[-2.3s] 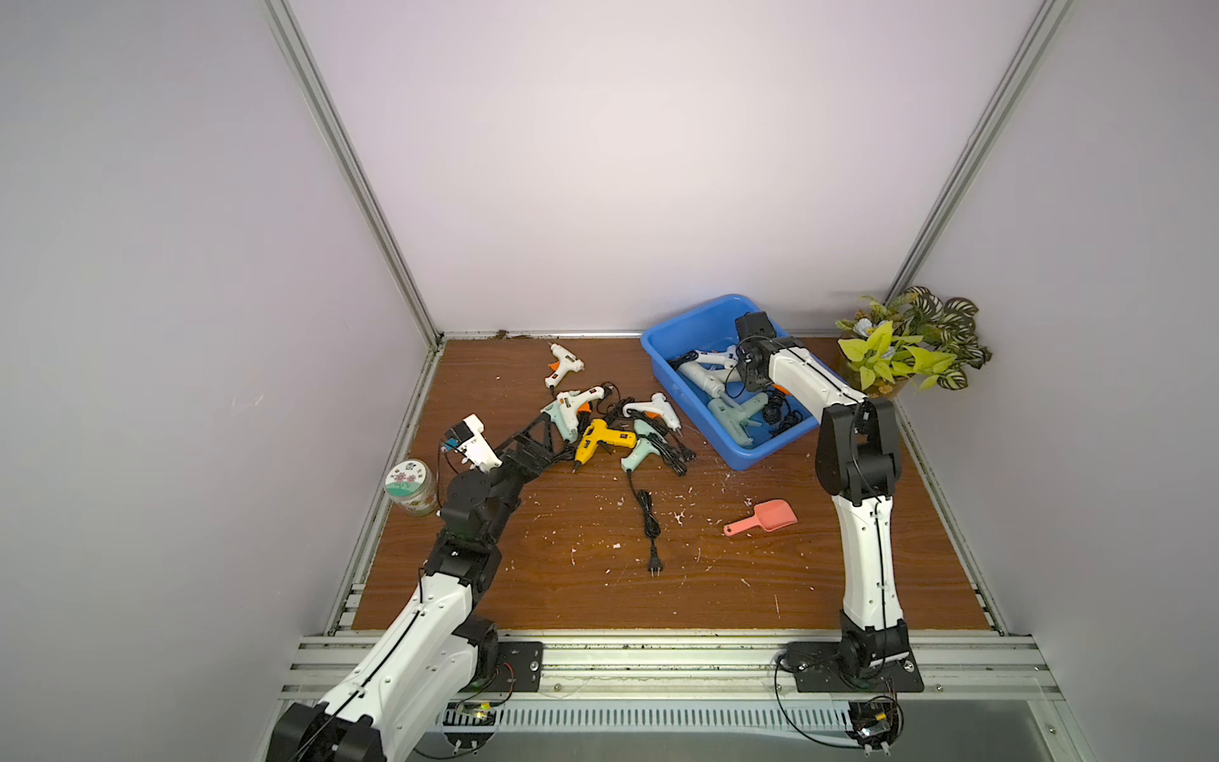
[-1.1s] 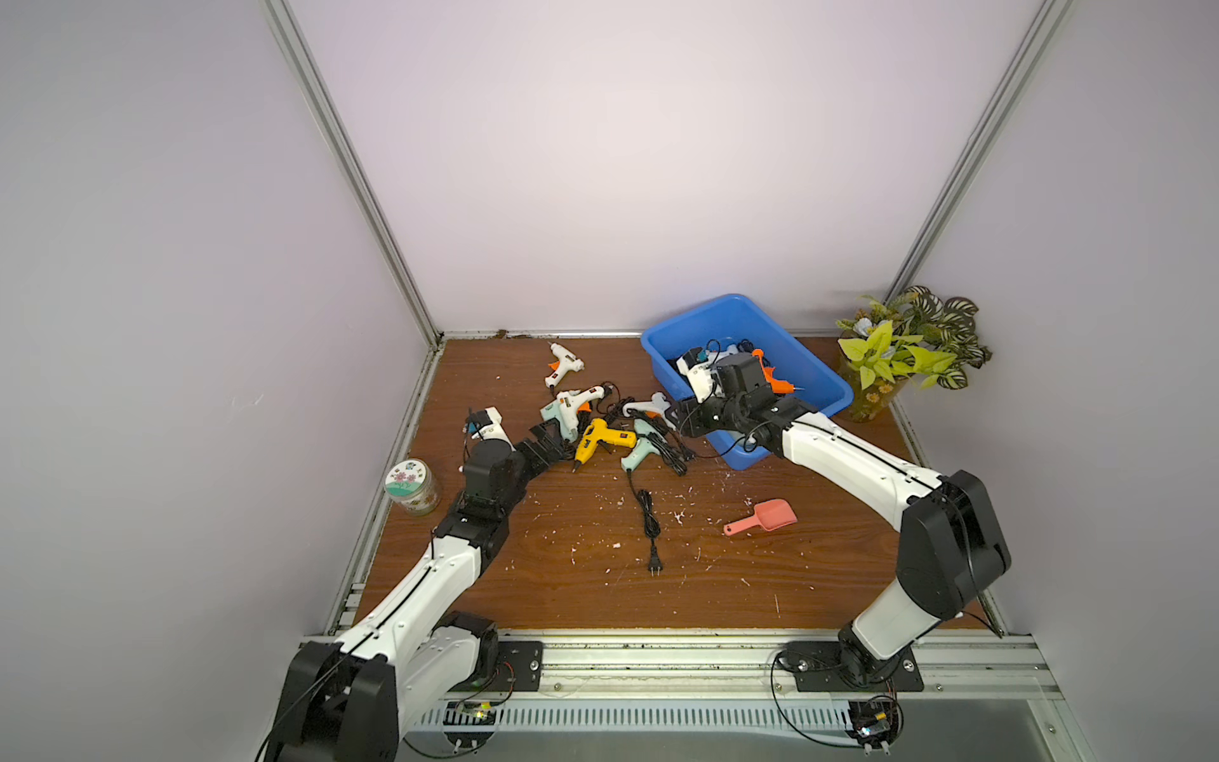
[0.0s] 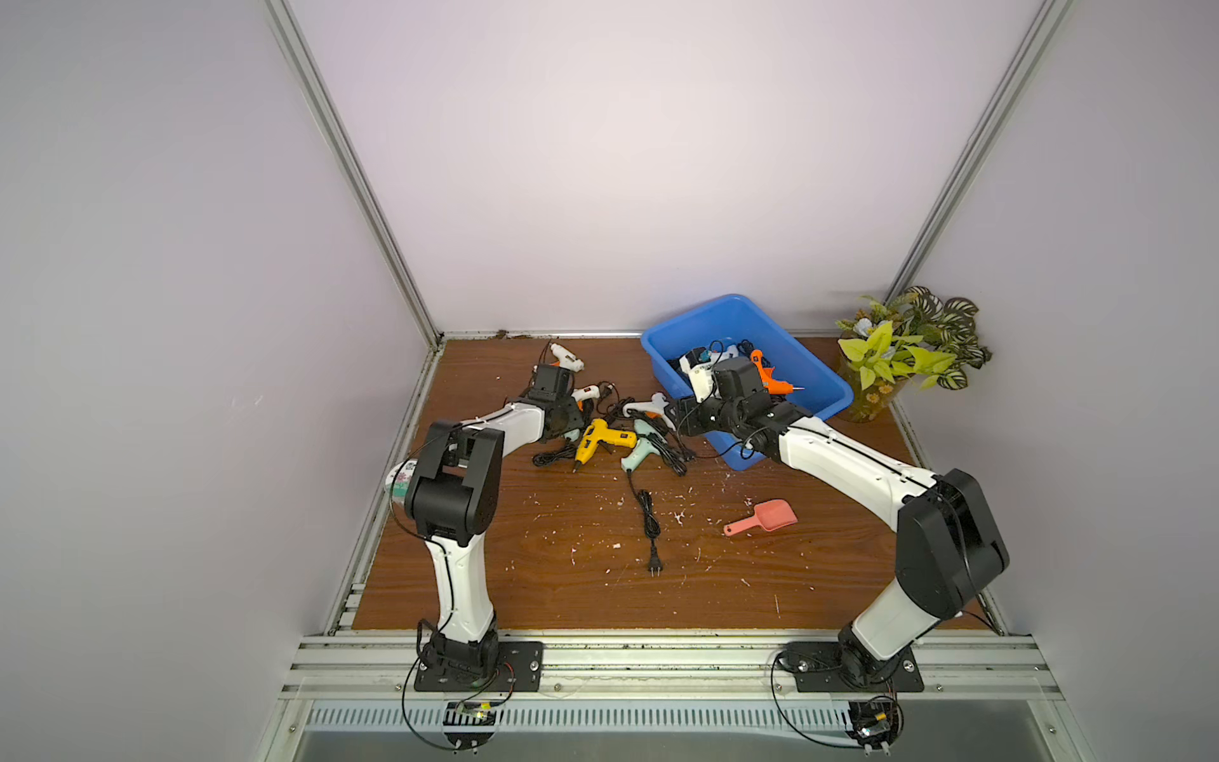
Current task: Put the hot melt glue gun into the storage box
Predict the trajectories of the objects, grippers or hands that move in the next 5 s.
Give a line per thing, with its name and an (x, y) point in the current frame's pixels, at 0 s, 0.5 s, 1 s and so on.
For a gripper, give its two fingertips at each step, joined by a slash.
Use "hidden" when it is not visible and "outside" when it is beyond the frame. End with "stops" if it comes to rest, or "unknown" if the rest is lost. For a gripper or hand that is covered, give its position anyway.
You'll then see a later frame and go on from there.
white glue gun with orange trigger: (579, 400) (579, 400) (579, 400) (578, 399) (575, 392) (582, 385) (602, 386) (614, 389) (621, 392) (632, 382) (681, 352)
robot's left gripper: (560, 422)/(576, 415) (554, 417)/(572, 409) (552, 415)/(570, 408) (556, 422)/(568, 418) (553, 413)/(564, 409) (564, 414)/(575, 410) (591, 411)/(601, 408) (612, 415)/(623, 413) (616, 417)/(626, 414) (607, 410)/(640, 402) (578, 409)/(614, 401)
robot's right gripper: (666, 409)/(685, 404) (665, 407)/(685, 401) (665, 407)/(685, 401) (666, 407)/(685, 401) (665, 406)/(685, 401) (641, 392)/(660, 389) (624, 387)/(637, 387) (626, 384)/(639, 385) (631, 380)/(639, 380) (639, 374)/(645, 374) (702, 319)/(709, 319)

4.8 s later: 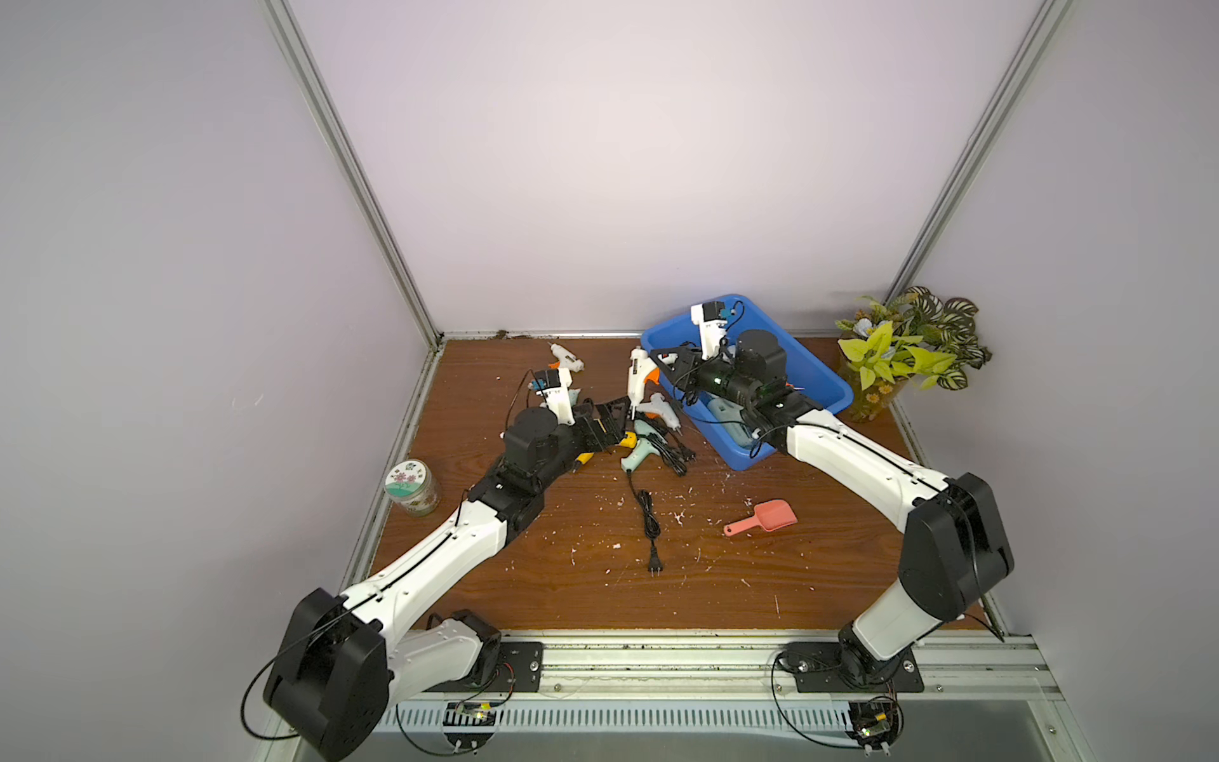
white glue gun with orange trigger: (642, 371) (726, 330) (730, 374) (728, 389) (729, 401) stops
robot's left gripper: (593, 406)/(628, 399) (569, 409)/(605, 400) (563, 410)/(601, 400) (561, 413)/(600, 402) (565, 424)/(604, 413) (552, 431)/(592, 419) (551, 415)/(581, 404) (555, 429)/(578, 420) (553, 427)/(567, 421) stops
robot's right gripper: (655, 352)/(662, 351) (736, 312)/(744, 313) (738, 356)/(746, 357) (732, 372)/(739, 374) (741, 388)/(754, 395) (763, 389)/(783, 399) (793, 373)/(820, 384) stops

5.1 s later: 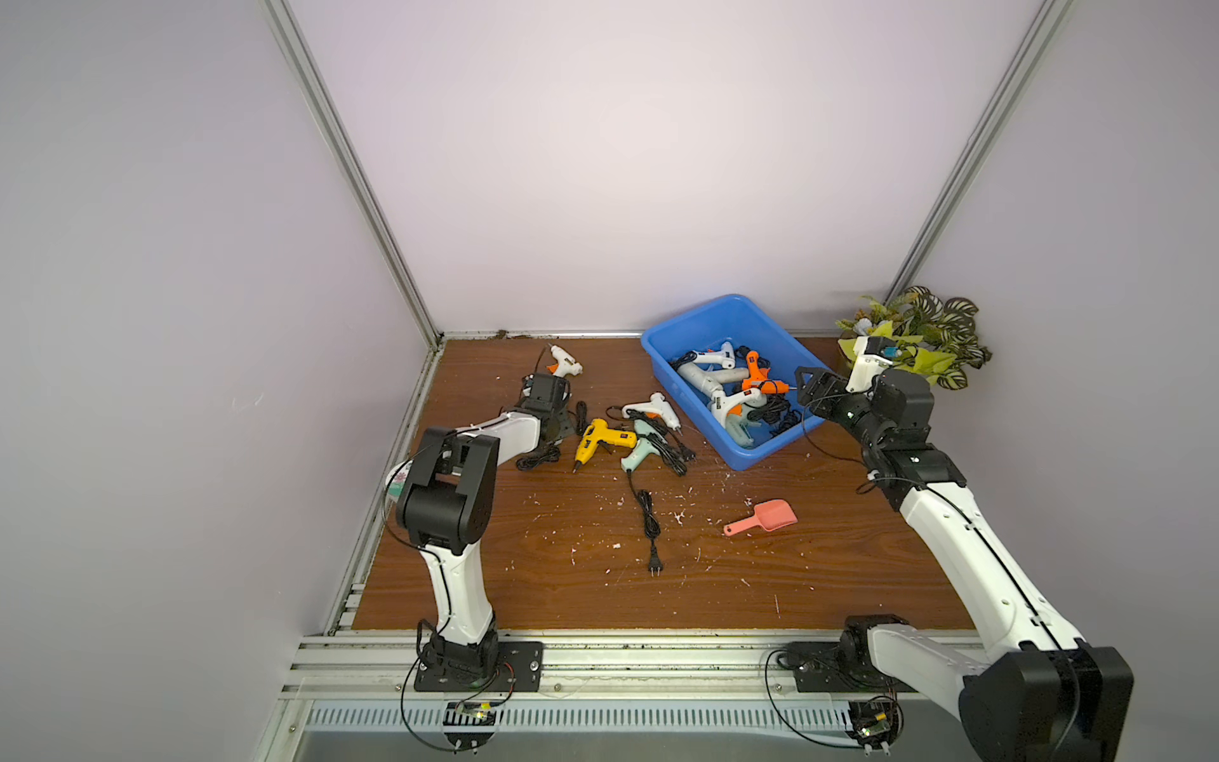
large mint glue gun: hidden (545, 391) (594, 385) (648, 400) (659, 404) (661, 402) (661, 400) (672, 366) (749, 311) (739, 351) (735, 375)
robot's left gripper: (547, 428)/(558, 423) (539, 420)/(550, 415) (584, 407)/(595, 408) (637, 418)/(648, 423) (651, 420)/(661, 425) (653, 418)/(663, 423) (652, 415)/(666, 422) (629, 395)/(663, 414) (583, 394)/(625, 402) (571, 399)/(614, 402) (562, 404)/(604, 404)
robot's right gripper: (799, 369)/(828, 379) (780, 364)/(804, 371) (717, 381)/(734, 382) (676, 381)/(690, 380) (670, 390)/(681, 389) (664, 388)/(668, 388) (665, 387)/(668, 387) (683, 346)/(688, 346) (759, 294)/(766, 296) (746, 339)/(753, 342) (748, 354)/(758, 358)

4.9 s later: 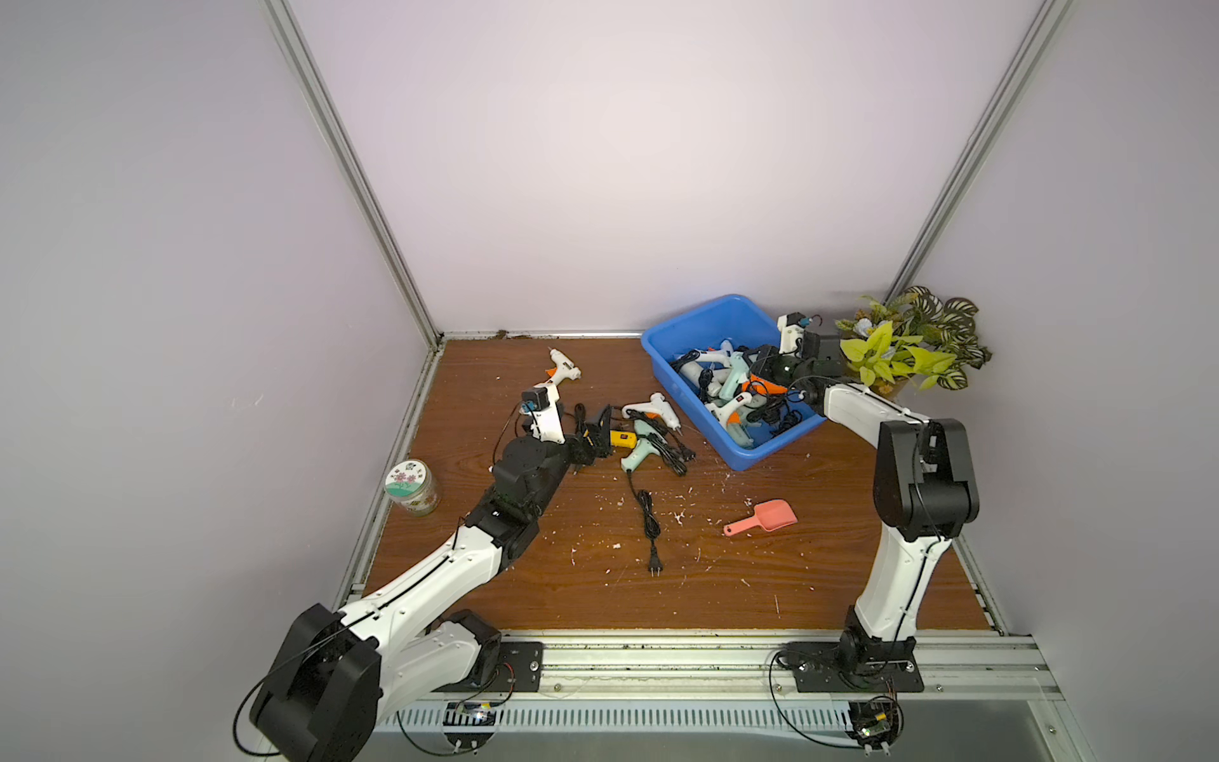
white glue gun with orange trigger: (562, 370) (562, 370) (562, 370) (562, 370) (561, 370) (556, 367) (544, 354) (525, 326) (566, 334) (636, 368) (659, 381)
robot's left gripper: (565, 404)/(607, 405) (555, 405)/(597, 400) (531, 372)/(567, 365) (538, 381)/(568, 381) (538, 378)/(566, 381) (549, 380)/(556, 381) (537, 384)/(544, 384) (515, 336)/(524, 335) (562, 351)/(571, 354) (637, 394)/(644, 399) (655, 407)/(662, 412)
robot's right gripper: (747, 355)/(755, 358) (761, 368)/(779, 377) (793, 358)/(819, 368) (804, 360)/(846, 375) (805, 361)/(848, 375) (805, 361)/(847, 376) (803, 364)/(843, 379) (787, 360)/(820, 369) (754, 364)/(776, 366) (691, 367)/(708, 358) (665, 385)/(680, 378)

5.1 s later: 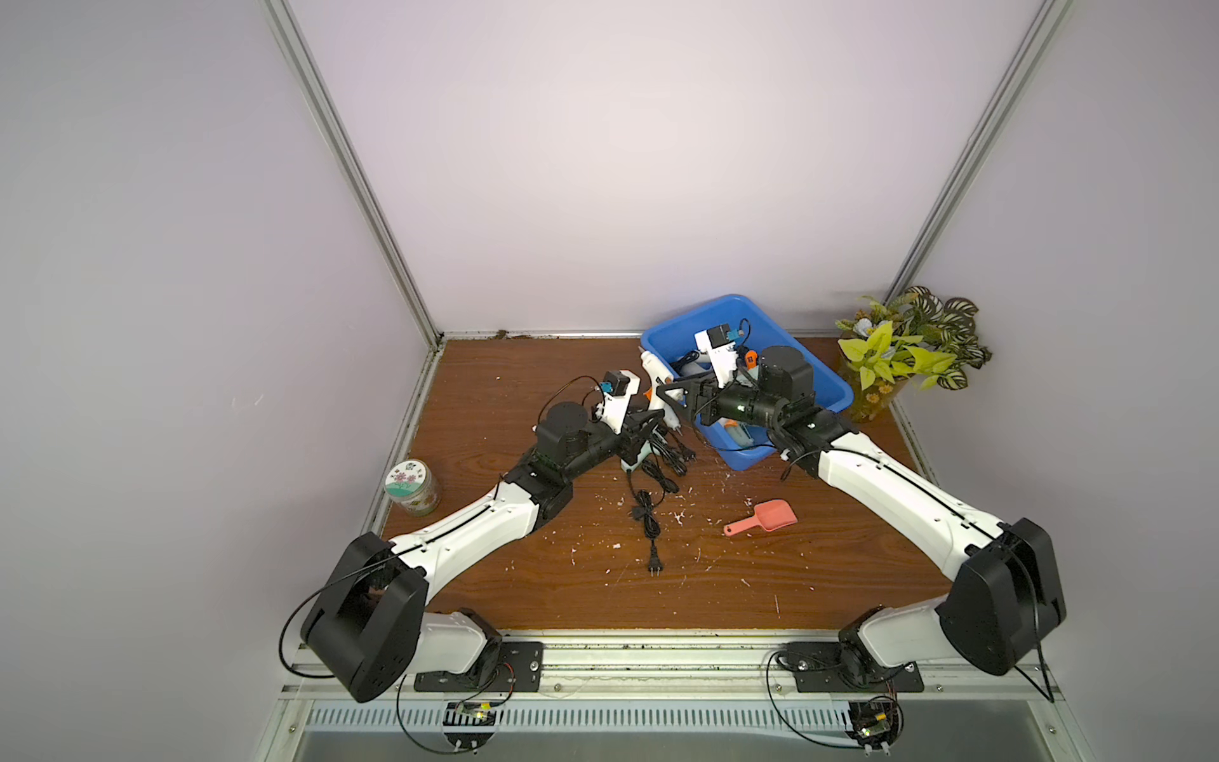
white glue gun with orange trigger: (661, 383) (657, 375) (665, 356) (708, 275) (755, 234) (728, 288) (726, 343) (720, 358) stops
robot's left gripper: (656, 407)/(663, 412) (655, 404)/(662, 409) (635, 390)/(671, 417) (598, 383)/(639, 408) (588, 389)/(632, 407) (581, 391)/(626, 406) (573, 403)/(620, 411) (561, 413)/(606, 414) (570, 426)/(610, 429) (568, 448)/(600, 454) (569, 445)/(598, 452)
robot's right gripper: (658, 390)/(673, 383) (655, 386)/(662, 384) (659, 378)/(665, 376) (714, 273)/(723, 271) (752, 242)/(762, 243) (727, 288)/(735, 290) (724, 341)/(731, 344) (728, 354)/(752, 364) (754, 363)/(785, 375) (773, 375)/(812, 388) (776, 374)/(816, 387)

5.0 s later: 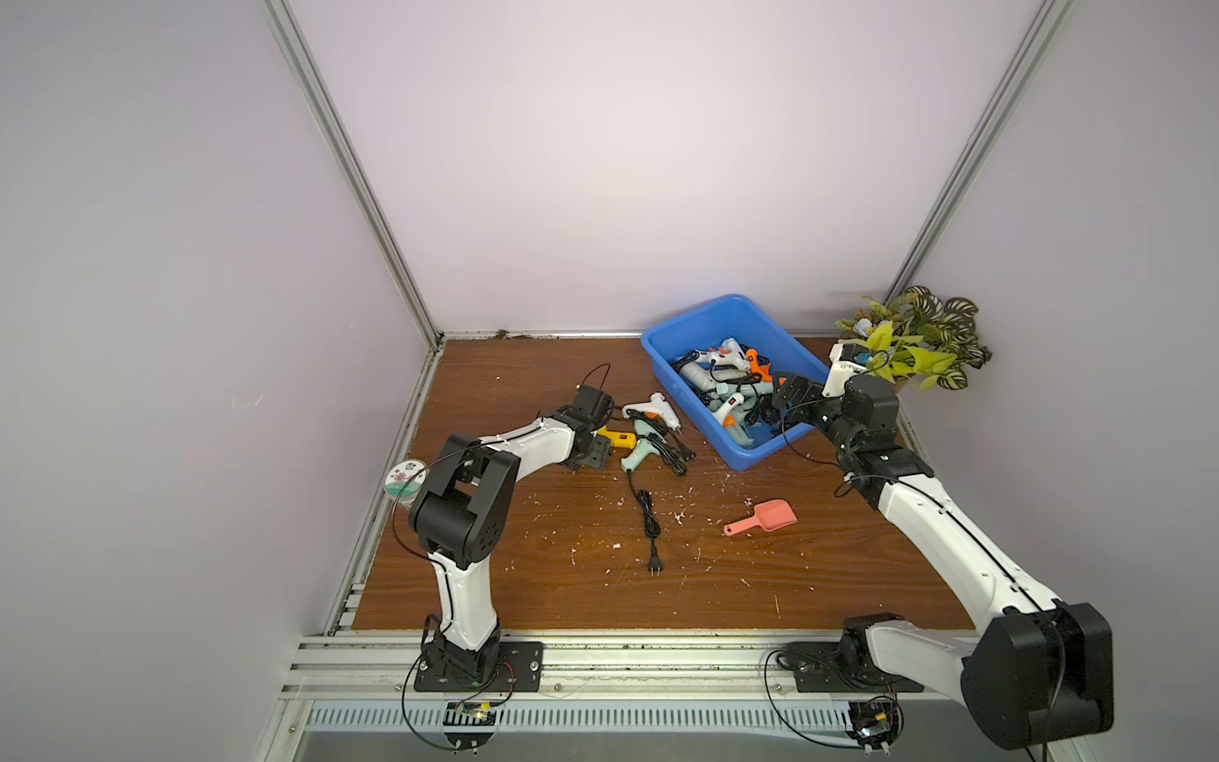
yellow glue gun: (602, 444) (606, 440) (603, 436) (579, 431) (558, 408) (569, 398) (598, 397) (621, 401) stops
robot's left gripper: (569, 445)/(598, 452) (580, 441)/(602, 447) (585, 444)/(598, 446) (555, 440)/(570, 440) (528, 431)/(544, 428) (549, 420)/(563, 417) (590, 416)/(603, 416) (610, 418)/(621, 419) stops
robot's right gripper: (776, 374)/(816, 387) (779, 372)/(818, 385) (778, 375)/(817, 389) (775, 377)/(813, 391) (762, 378)/(796, 387) (740, 384)/(766, 389) (718, 385)/(740, 385) (688, 391)/(707, 387) (659, 387)/(679, 373) (631, 404)/(650, 396) (637, 402)/(644, 399)

